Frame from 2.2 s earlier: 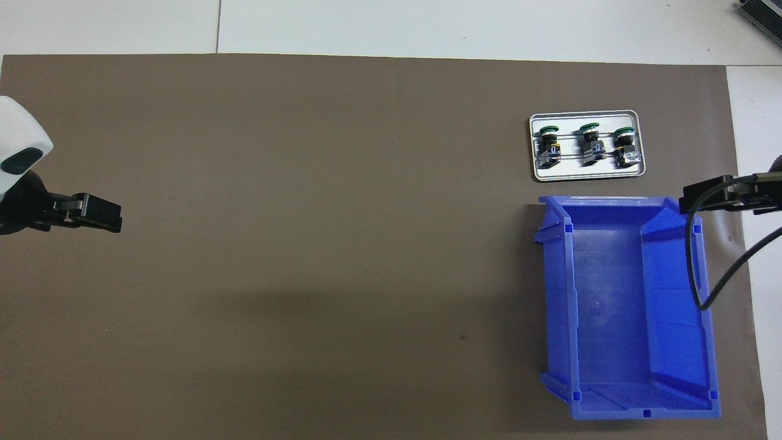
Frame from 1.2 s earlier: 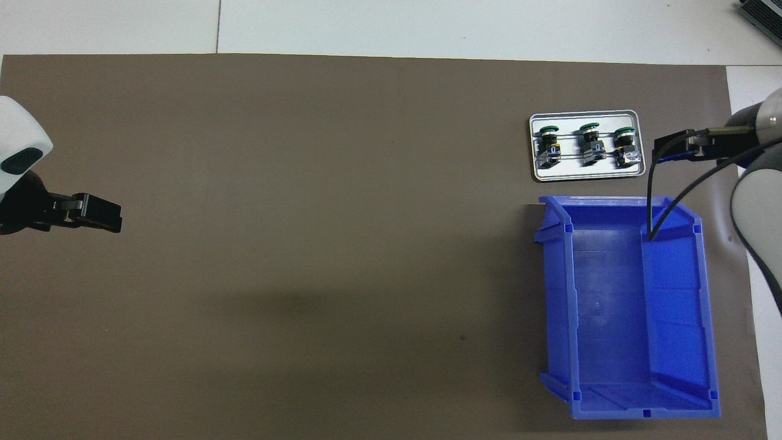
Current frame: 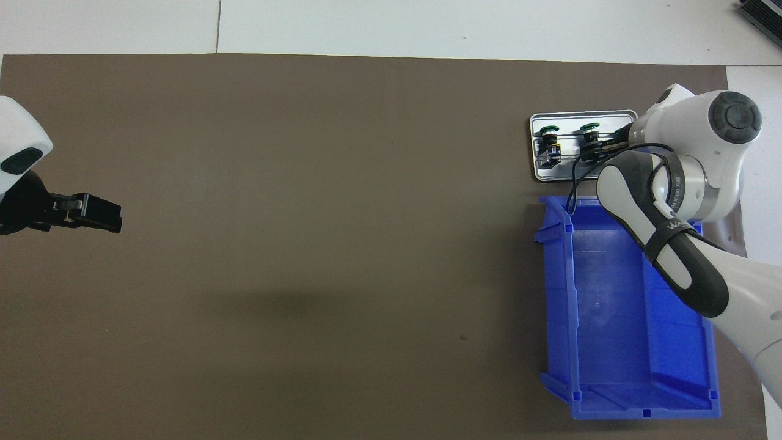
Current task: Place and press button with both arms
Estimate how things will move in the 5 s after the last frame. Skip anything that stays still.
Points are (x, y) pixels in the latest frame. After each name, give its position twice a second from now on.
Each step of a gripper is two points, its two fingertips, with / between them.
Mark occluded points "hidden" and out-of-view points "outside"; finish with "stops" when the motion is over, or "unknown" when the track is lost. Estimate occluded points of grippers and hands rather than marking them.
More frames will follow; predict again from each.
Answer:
green-capped push button: (591, 143) (605, 129) (619, 115) (623, 101) (574, 88) hidden hidden (322, 236) (316, 240) hidden (315, 243)
robot's left gripper: (114, 224)/(47, 223) (114, 224)/(47, 223) (114, 224)/(47, 223) (114, 224)/(47, 223) (114, 224)/(47, 223) (114, 224)/(47, 223) (113, 224)/(47, 223) (113, 224)/(46, 223) (115, 224)/(48, 223) (114, 223)/(47, 221) (173, 219)/(115, 200)
robot's right gripper: (620, 147)/(585, 154) (602, 150)/(588, 152) (604, 141)/(589, 143) (629, 120)/(613, 114) (537, 126)/(527, 110) (406, 181)/(403, 163) (337, 230)/(335, 213) (306, 243)/(304, 228) (308, 251)/(306, 233) (319, 249)/(307, 205) (420, 203)/(392, 158)

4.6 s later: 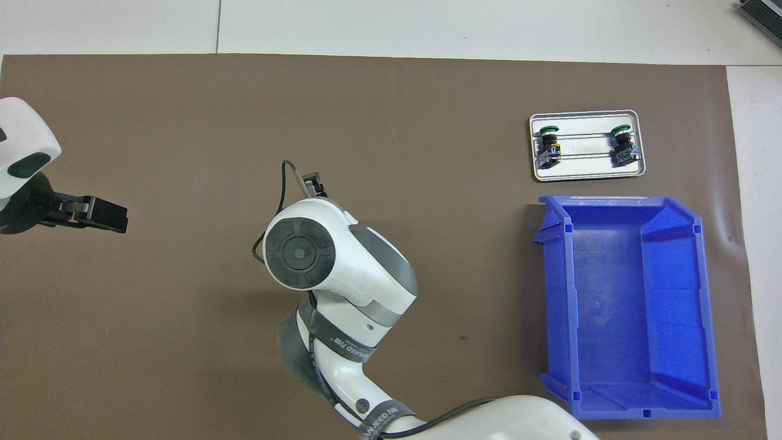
green-capped push button: hidden (315, 243) (315, 243) (315, 243) (315, 243) hidden hidden hidden hidden (313, 222) (301, 209)
robot's left gripper: (119, 224)/(52, 219) (189, 222)/(135, 198) (265, 244)/(232, 200) (294, 259)/(279, 212) (323, 265)/(313, 221) (329, 259)/(319, 218) (329, 258)/(320, 220) (329, 253)/(322, 224) (328, 245)/(324, 230) (327, 236)/(323, 221) (310, 216)/(305, 202)
robot's right gripper: (333, 238)/(319, 192) (449, 191)/(416, 148) (623, 151)/(570, 124) (748, 165)/(681, 147) (774, 195)/(705, 183) (754, 199)/(686, 189) (756, 199)/(687, 192) (761, 201)/(692, 193) (758, 195)/(690, 187) stops

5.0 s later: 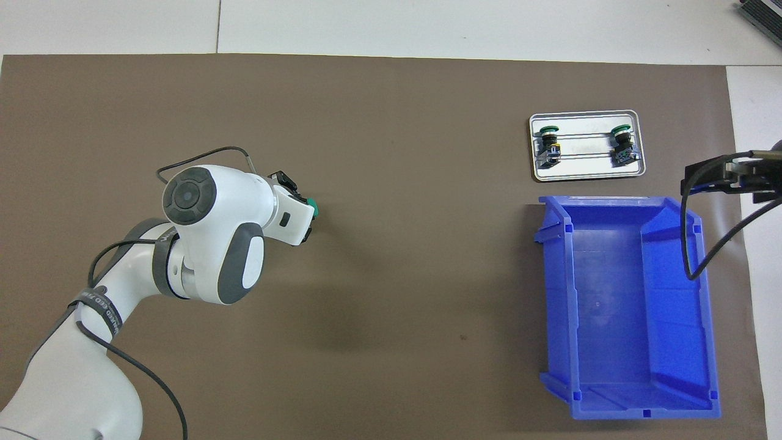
green-capped push button: (302, 209) (275, 204) (272, 206) (253, 223) (255, 228) (251, 227) (268, 224) (285, 221) (300, 218) stops
robot's left gripper: (310, 216)/(305, 202) (277, 211)/(273, 197) (278, 213)/(274, 199) (259, 231)/(256, 216) (261, 236)/(258, 220) (260, 232)/(257, 216) (271, 226)/(267, 211) (298, 219)/(293, 205) (310, 219)/(305, 205) stops

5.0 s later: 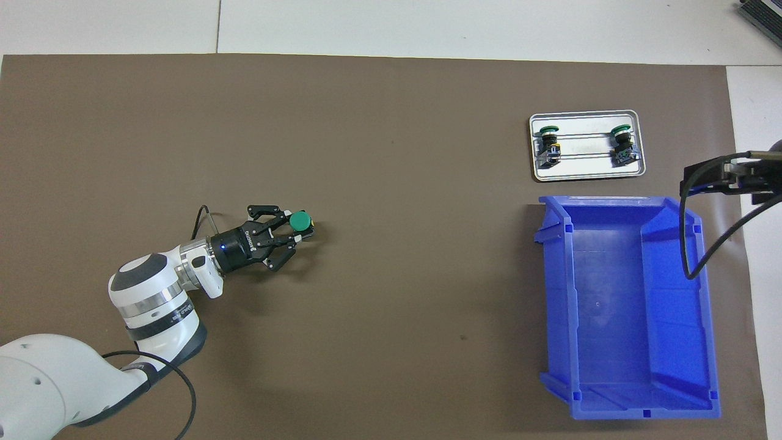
robot's left gripper: (310, 226)/(304, 212) (310, 230)/(302, 210) (310, 243)/(294, 205) (309, 227)/(293, 189) (304, 195)/(290, 157) (302, 158)/(287, 128) (286, 191)/(255, 165) (309, 220)/(263, 203) (299, 221)/(271, 219) (297, 215)/(297, 215) (304, 215)/(303, 215)

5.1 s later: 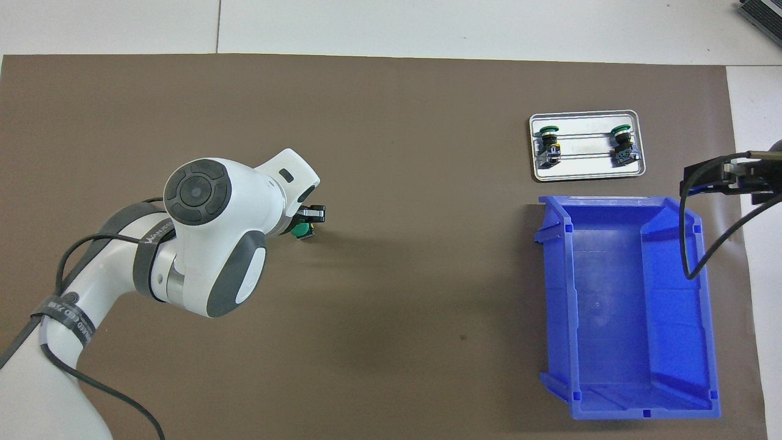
robot's left gripper: (304, 215)/(303, 215) (300, 222)/(300, 222) (300, 223)/(300, 223) (299, 222)/(298, 222) (262, 192)/(262, 192) (149, 174)/(146, 174) (93, 185)/(72, 182) (122, 174)/(56, 165) (133, 184)/(69, 175) (121, 195)/(57, 188) (112, 195)/(48, 190)
robot's right gripper: (753, 196)/(685, 189) (753, 196)/(685, 189) (753, 196)/(685, 189) (753, 196)/(685, 189) (753, 196)/(685, 189) (753, 196)/(685, 189) (753, 196)/(685, 189) (734, 193)/(667, 189) (613, 190)/(553, 181) (435, 199)/(384, 190) (348, 219)/(299, 219)

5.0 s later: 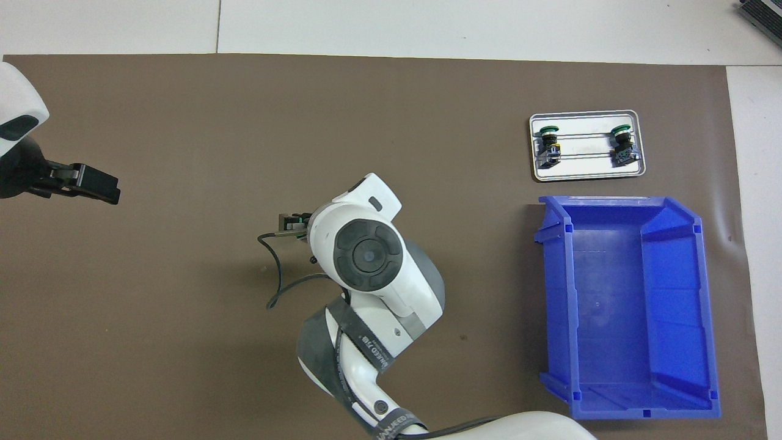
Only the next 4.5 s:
green-capped push button: (301, 227) hidden hidden hidden hidden hidden (500, 153) (534, 183) (578, 220) (621, 258)
robot's right gripper: (350, 218)/(301, 218) (331, 213)/(287, 223) (321, 216)/(277, 228) (316, 220)/(281, 230) (309, 221)/(290, 227) (331, 183)/(310, 187) (480, 139)/(454, 138) (631, 176)/(607, 176) (647, 243)/(627, 242) (626, 261)/(607, 260)

